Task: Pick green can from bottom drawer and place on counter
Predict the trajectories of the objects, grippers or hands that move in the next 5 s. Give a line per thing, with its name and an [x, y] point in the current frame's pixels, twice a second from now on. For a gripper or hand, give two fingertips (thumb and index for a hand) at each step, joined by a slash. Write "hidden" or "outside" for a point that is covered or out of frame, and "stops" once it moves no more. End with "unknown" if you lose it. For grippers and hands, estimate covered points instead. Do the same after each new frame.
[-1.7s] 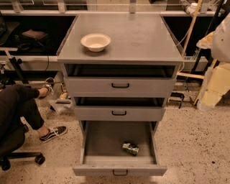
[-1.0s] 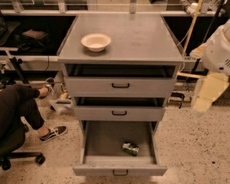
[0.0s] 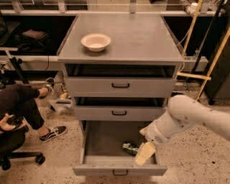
robot gripper: [137, 165]/[141, 132] [123, 159]/[131, 131] [117, 157]/[128, 130] [124, 151]/[135, 126] [130, 144]/[143, 123] [126, 142]/[140, 122] [122, 139]/[137, 121] [122, 137]/[136, 121] [121, 141]/[135, 125] [119, 146]/[132, 132] [119, 151]/[129, 138]
human hand: [8, 115]/[16, 126] outside outside outside outside outside [12, 141]/[12, 150] outside outside outside outside

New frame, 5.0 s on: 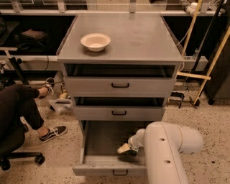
green can: [130, 148] [130, 149] [128, 150] [126, 151] [126, 151] [130, 144] [137, 140] [157, 137] [196, 135] [202, 134] [206, 130]
robot gripper: [119, 151]/[129, 138] [117, 155]/[128, 141] [118, 154]/[126, 144] [120, 152]/[125, 146] [121, 151]/[126, 146] [125, 144]/[130, 139] [132, 141]/[137, 134] [152, 138]/[157, 130] [192, 134]/[198, 130] [197, 133]/[203, 129] [201, 130]/[209, 124]

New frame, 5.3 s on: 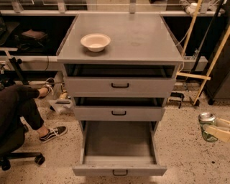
green can: [208, 127] [212, 106] [215, 85] [215, 58] [207, 20] [200, 2] hidden hidden hidden [156, 4] [156, 14]
robot gripper: [204, 128]/[212, 120] [207, 107]/[215, 99] [210, 86]/[219, 79] [209, 59]/[218, 51] [200, 21]/[208, 11] [194, 0]/[202, 0] outside outside outside outside [147, 16]/[153, 8]
human hand: outside outside outside outside [1, 52]/[3, 54] [3, 66]/[12, 67] [4, 73]/[15, 75] outside outside outside [1, 114]/[13, 116]

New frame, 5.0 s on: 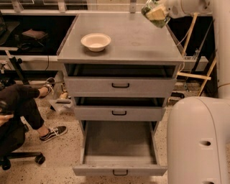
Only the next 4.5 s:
green can: [156, 14] [153, 34] [153, 40] [153, 41] [153, 41] [153, 42] stops
robot gripper: [147, 16]/[153, 8] [145, 36]/[151, 29] [145, 42]/[151, 34] [145, 42]/[151, 34] [145, 42]/[151, 34] [144, 44]/[154, 33] [141, 47]/[161, 30] [147, 42]/[166, 25] [168, 27]/[183, 10] [182, 17]/[195, 1]
human hand: [1, 114]/[13, 116] [10, 112]/[21, 118] [6, 124]/[19, 129] [1, 137]/[15, 141] [1, 138]/[15, 141] [1, 137]/[14, 138] outside outside outside outside

